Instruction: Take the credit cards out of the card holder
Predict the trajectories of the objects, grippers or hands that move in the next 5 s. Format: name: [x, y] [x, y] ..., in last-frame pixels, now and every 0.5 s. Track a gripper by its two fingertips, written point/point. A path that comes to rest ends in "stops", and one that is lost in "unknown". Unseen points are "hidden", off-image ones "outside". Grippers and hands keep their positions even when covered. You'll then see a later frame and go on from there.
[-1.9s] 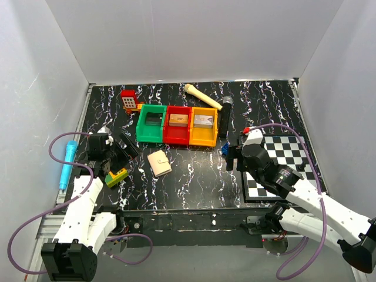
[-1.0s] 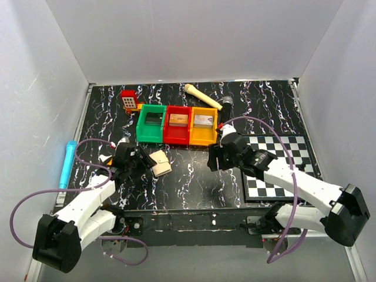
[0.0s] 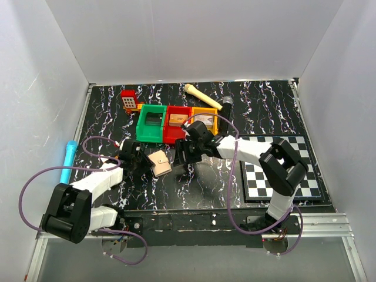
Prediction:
beige card holder: [159, 163] [160, 163] [162, 164] [163, 164] [177, 177] [180, 177] [183, 177] stops
robot's left gripper: [151, 168]/[154, 165] [153, 168]/[156, 166] [155, 168]/[158, 167] [156, 169]/[158, 167] [158, 176]/[162, 173] [169, 182]/[173, 179] [172, 177]/[176, 175] [174, 172]/[177, 171] [170, 174]/[175, 172] [172, 175]/[176, 173] [175, 175]/[179, 173]
robot's right gripper: [174, 164]/[185, 162] [169, 166]/[179, 164] [169, 167]/[176, 166] [172, 168]/[172, 168] [188, 181]/[188, 181] [191, 184]/[192, 184] [191, 184]/[194, 184] [192, 184]/[196, 183] [193, 181]/[198, 181] [190, 184]/[195, 183] [189, 184]/[191, 184]

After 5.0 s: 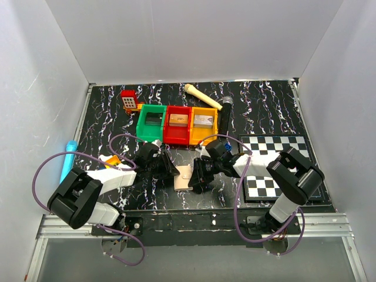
beige card holder: [183, 178] [186, 177] [192, 173] [194, 173] [194, 173] [192, 173] [191, 171] [188, 171] stops
robot's left gripper: [175, 175]/[179, 173] [173, 176]/[178, 174] [169, 166]/[178, 164] [176, 163]/[180, 163] [183, 166]/[184, 167] [188, 170]/[188, 171] [188, 168]/[188, 169] [186, 167]/[186, 168] stops
robot's right gripper: [189, 184]/[191, 184] [192, 182]/[192, 182] [195, 176]/[195, 176] [200, 176]/[200, 176] [200, 180]/[200, 180] [198, 179]/[198, 179] stops

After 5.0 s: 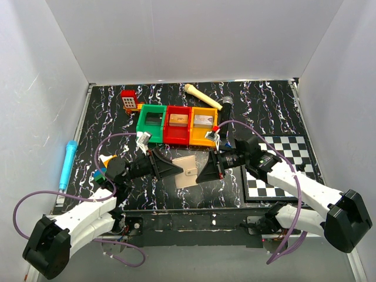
beige card holder: [186, 172] [186, 173] [186, 172] [184, 161] [191, 163] [190, 163] [189, 164] [188, 164] [189, 164] stops
robot's left gripper: [184, 167]/[183, 169] [183, 167]/[183, 168] [183, 166]/[183, 166] [179, 154]/[180, 154] [184, 157]/[186, 156] [183, 157]/[185, 156] [183, 158]/[185, 158] stops
robot's right gripper: [197, 180]/[197, 180] [197, 181]/[197, 181] [202, 180]/[208, 173] [202, 169]/[218, 157] [200, 157]/[217, 148] [193, 161]/[208, 153] [190, 165]/[202, 158] [190, 165]/[200, 159] [191, 164]/[198, 160] [193, 163]/[195, 161] [194, 161]/[194, 161]

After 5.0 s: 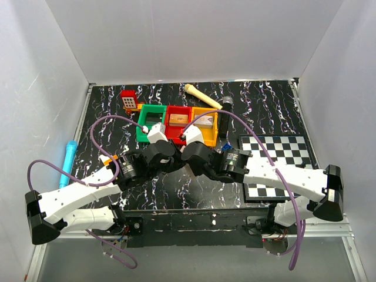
beige card holder: [190, 162] [191, 162] [191, 162] [191, 163] [187, 162] [182, 158] [192, 166] [193, 170] [195, 177] [193, 182] [192, 183]
robot's left gripper: [186, 159]/[187, 158] [185, 158]/[187, 157] [185, 159]/[187, 158] [185, 160]/[186, 159] [182, 161]/[184, 160] [177, 155]/[179, 155] [187, 162]/[188, 162] [188, 166]/[188, 167] [190, 173]/[189, 174] [188, 175]/[187, 175] [187, 175]/[186, 176]
robot's right gripper: [194, 161]/[194, 161] [195, 160]/[195, 160] [197, 160]/[197, 160] [201, 157]/[201, 157] [203, 157]/[203, 157] [208, 159]/[217, 153] [194, 172]/[197, 167] [205, 168]/[208, 165] [205, 171]/[208, 167] [212, 172]/[216, 163] [207, 175]/[210, 165]

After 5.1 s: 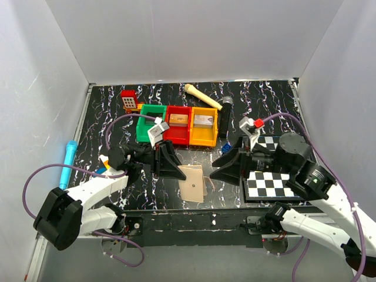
beige card holder: [192, 183] [190, 184] [191, 182] [191, 179] [194, 174] [196, 169] [207, 158] [206, 158] [203, 160] [200, 165] [197, 168]
robot's left gripper: [187, 175]/[186, 176] [187, 175]/[186, 176] [187, 174]/[186, 175] [188, 171]/[187, 172] [188, 168]/[188, 169] [189, 153]/[188, 160] [185, 154]/[195, 155] [188, 156]/[203, 156] [194, 155]/[202, 155] [198, 156]/[198, 156] [194, 162]/[194, 162]
robot's right gripper: [210, 175]/[212, 163] [202, 173]/[205, 162] [201, 176]/[203, 166] [197, 182]/[198, 172] [193, 179]/[193, 176] [197, 173]/[198, 172] [214, 160]/[217, 159] [214, 159]/[217, 158] [209, 162]/[212, 161] [207, 166]/[209, 165] [205, 164]/[212, 161]

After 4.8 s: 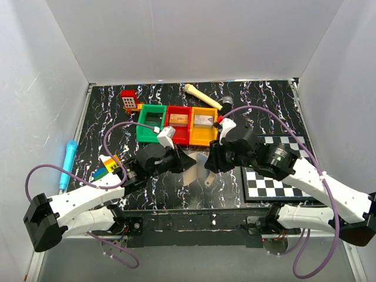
beige card holder: [198, 168] [196, 167] [196, 169] [196, 171] [197, 176] [198, 177] [201, 175] [206, 172] [210, 167] stops
robot's left gripper: [195, 161]/[195, 161] [194, 162]/[194, 162] [194, 165]/[194, 165] [193, 167]/[193, 167] [194, 172]/[194, 172] [193, 172]/[193, 172] [196, 170]/[196, 170] [202, 163]/[202, 164] [196, 157]/[201, 165] [205, 156]/[215, 160] [206, 162]/[212, 163]
robot's right gripper: [205, 165]/[212, 162] [205, 165]/[213, 162] [212, 163]/[222, 158] [215, 168]/[219, 158] [221, 167]/[224, 155] [220, 168]/[223, 158] [217, 170]/[217, 162] [216, 168]/[216, 167] [218, 163]/[219, 162] stops

